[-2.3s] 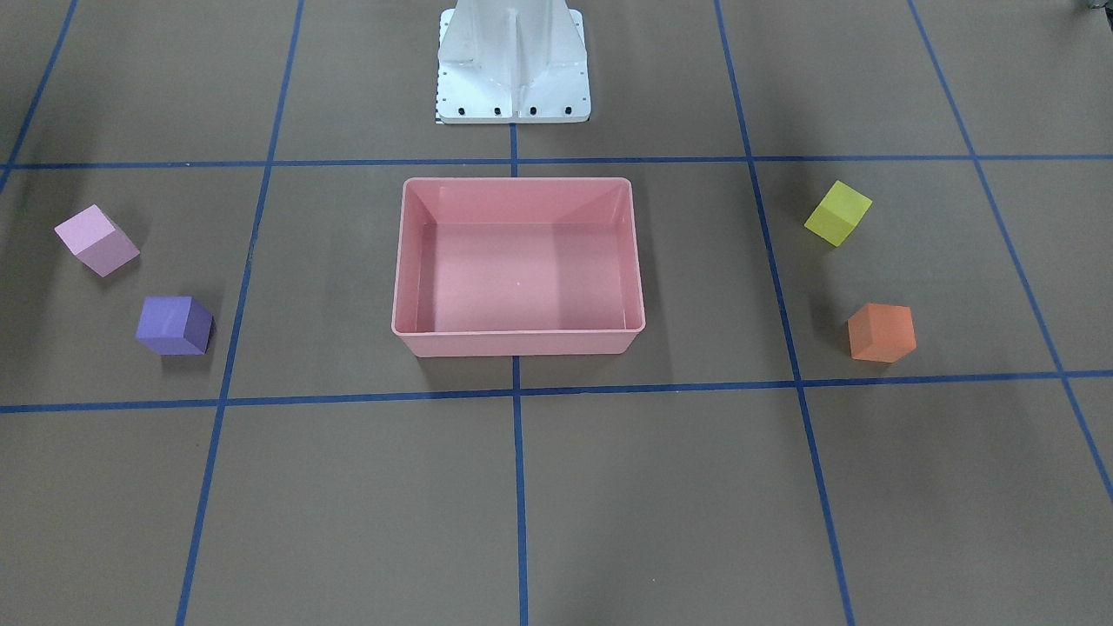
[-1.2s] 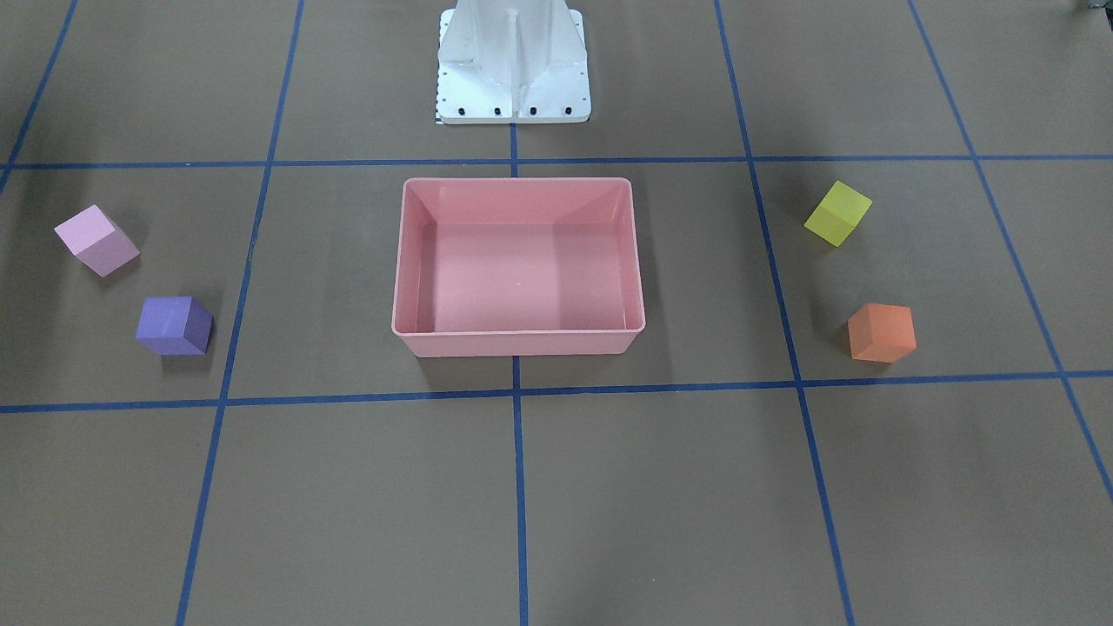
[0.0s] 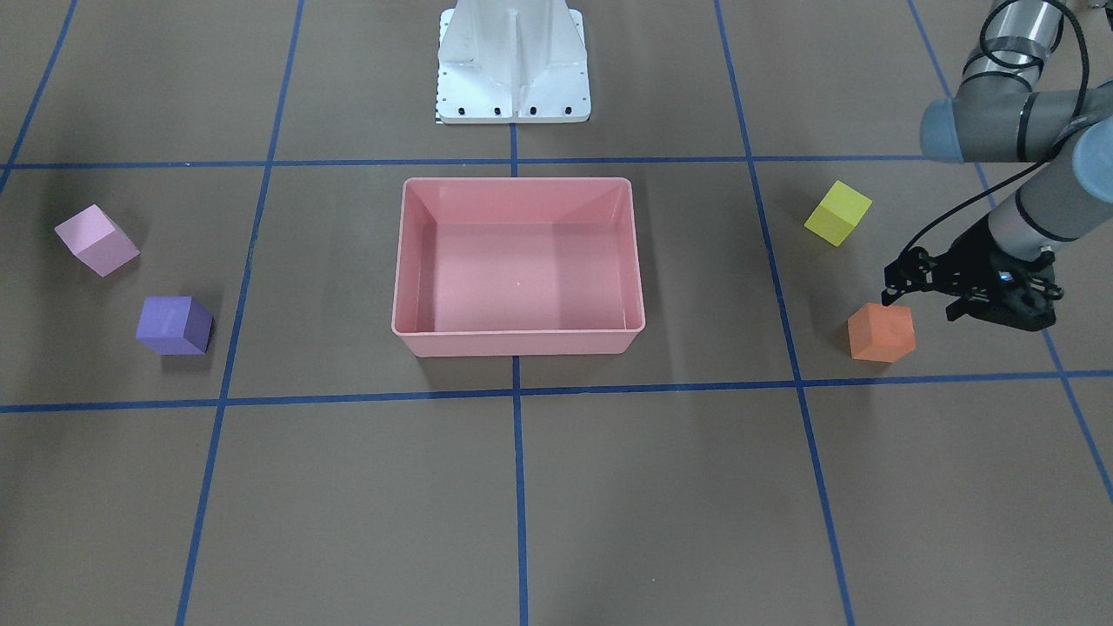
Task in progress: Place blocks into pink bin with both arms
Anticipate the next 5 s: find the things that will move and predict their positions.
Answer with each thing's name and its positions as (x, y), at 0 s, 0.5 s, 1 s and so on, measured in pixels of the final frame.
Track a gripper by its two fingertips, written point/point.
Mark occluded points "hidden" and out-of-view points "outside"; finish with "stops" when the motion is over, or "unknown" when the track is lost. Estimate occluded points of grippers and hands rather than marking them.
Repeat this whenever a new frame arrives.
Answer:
orange block: (882, 332) (882, 332) (866, 328) (839, 321) (695, 281) (645, 272) (595, 263) (556, 256) stops
robot's left gripper: (953, 315)/(892, 300) (924, 327)/(865, 317) (906, 328)/(858, 319) (864, 313)/(828, 305) (693, 262)/(656, 256) (618, 233)/(568, 225) (714, 240)/(654, 228) (840, 230)/(781, 209) (892, 222)/(836, 195) (882, 222)/(829, 195) (863, 231)/(812, 206)

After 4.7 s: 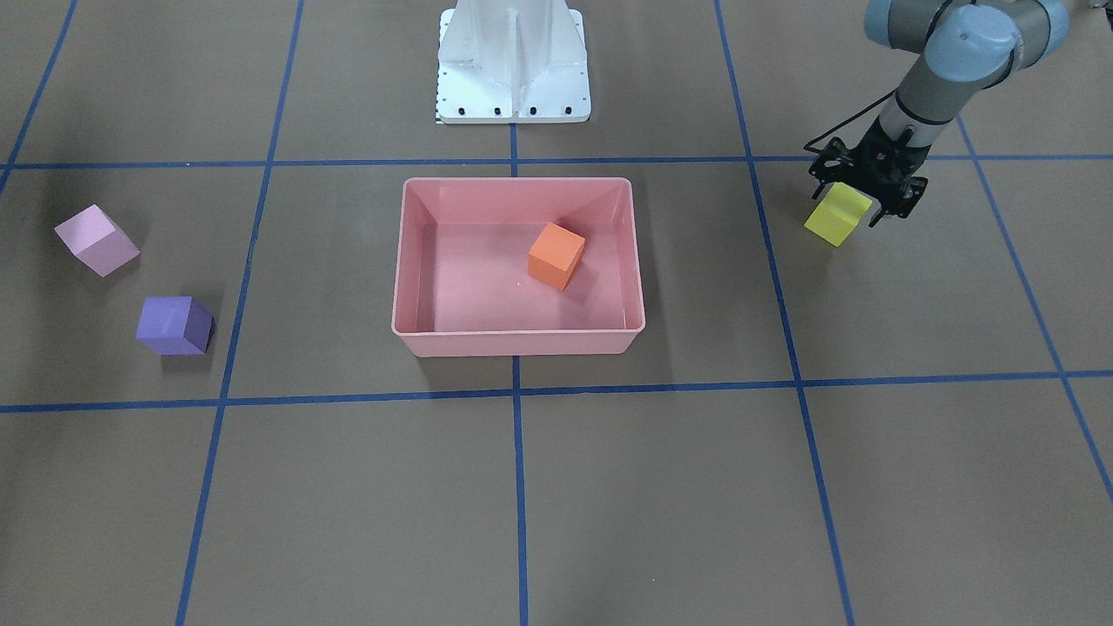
yellow block: (838, 212) (837, 215) (796, 210) (680, 209) (589, 212) (594, 230) (599, 248) (602, 257) stops
purple block: (174, 325) (174, 325) (174, 325) (174, 325) (174, 325) (174, 325) (174, 325) (176, 326) (179, 327) (198, 326) (226, 323)
robot's left gripper: (872, 224)/(821, 199) (858, 237)/(810, 213) (816, 228)/(782, 209) (713, 216)/(671, 201) (607, 219)/(559, 209) (669, 229)/(603, 210) (820, 248)/(756, 221) (853, 252)/(789, 223) stops
robot's right gripper: outside outside outside outside outside outside (89, 293)/(21, 300) (173, 303)/(108, 306) (213, 322)/(148, 324) (219, 327)/(155, 329) (250, 324)/(207, 326)

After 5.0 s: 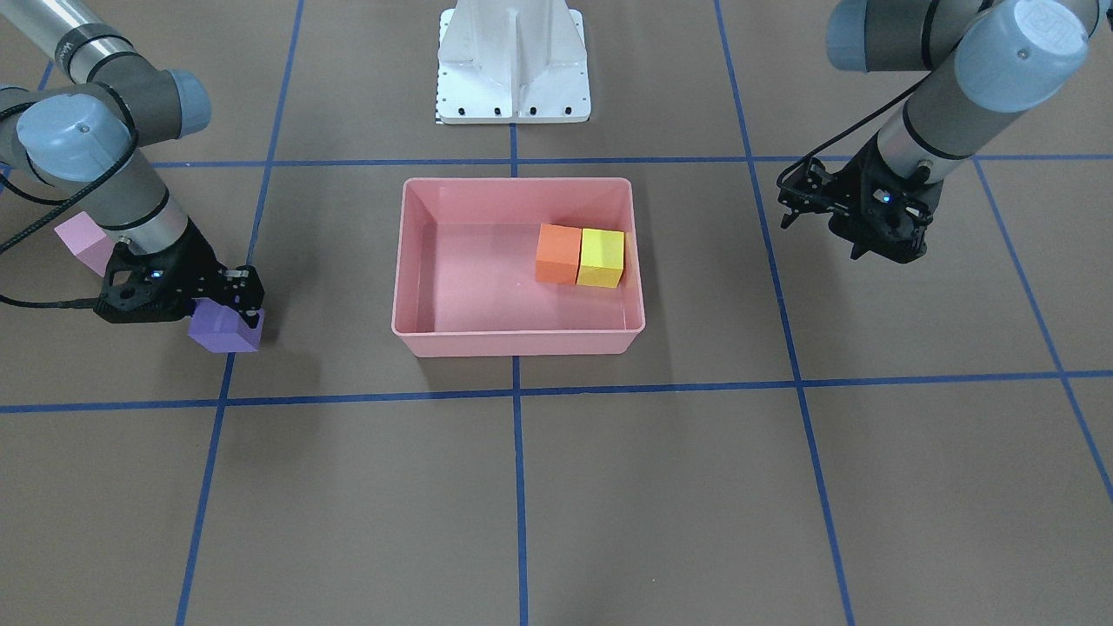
purple block: (226, 323) (325, 308) (423, 292) (466, 285) stops
robot's right gripper: (251, 324)/(209, 326) (369, 292)/(330, 294) (467, 244)/(412, 248) (406, 256)/(343, 248) (275, 249)/(204, 247) (171, 232)/(95, 244) (123, 226)/(55, 250) (107, 221)/(43, 249) (112, 221)/(50, 250) (119, 219)/(58, 249) (123, 216)/(64, 247)

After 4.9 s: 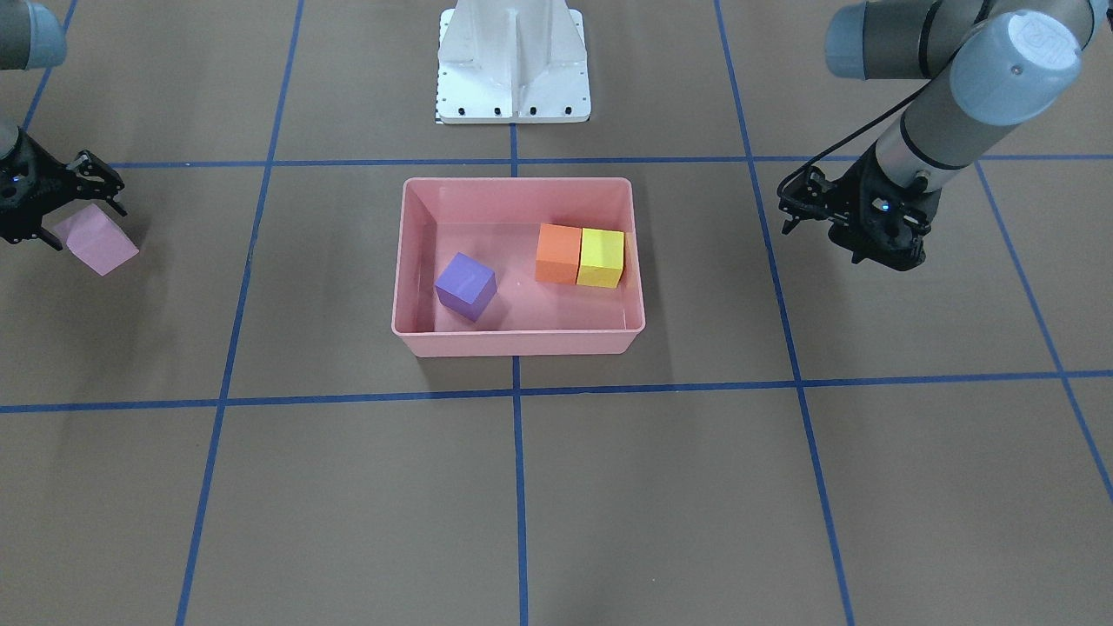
light pink block: (97, 240) (97, 240) (102, 241) (153, 247) (308, 245) (451, 271) (586, 297) stops
robot's left gripper: (853, 257)/(790, 230) (853, 258)/(790, 231) (853, 258)/(790, 232) (853, 259)/(790, 232) (853, 259)/(790, 233) (854, 262)/(790, 236) (853, 261)/(790, 235) (859, 261)/(795, 235) (941, 272)/(871, 247) (1107, 280)/(1029, 252) outside
robot's right gripper: (123, 216)/(64, 247) (121, 221)/(62, 251) (124, 231)/(67, 259) (175, 242)/(139, 262) (326, 247)/(291, 258) (480, 211)/(440, 223) (444, 192)/(380, 193) (310, 231)/(233, 229) (38, 264)/outside outside outside

